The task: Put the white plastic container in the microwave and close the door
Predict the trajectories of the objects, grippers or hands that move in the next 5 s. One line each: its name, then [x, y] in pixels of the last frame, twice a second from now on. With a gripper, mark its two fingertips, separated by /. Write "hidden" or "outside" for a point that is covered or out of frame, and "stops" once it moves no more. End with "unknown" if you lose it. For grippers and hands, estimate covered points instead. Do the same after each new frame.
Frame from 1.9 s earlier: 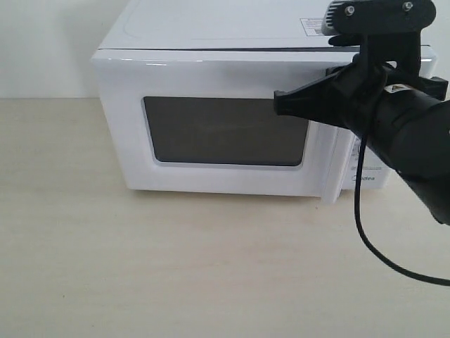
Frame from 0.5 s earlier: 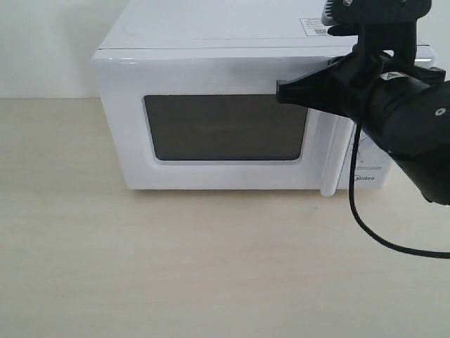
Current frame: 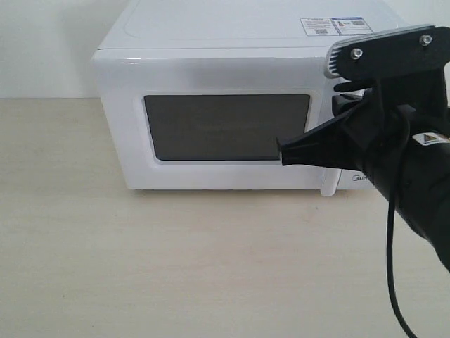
robot's right gripper: [338, 101]/[338, 101] [339, 101]/[339, 101] [340, 100]/[340, 100] [424, 43]/[424, 43] outside outside outside outside outside outside outside

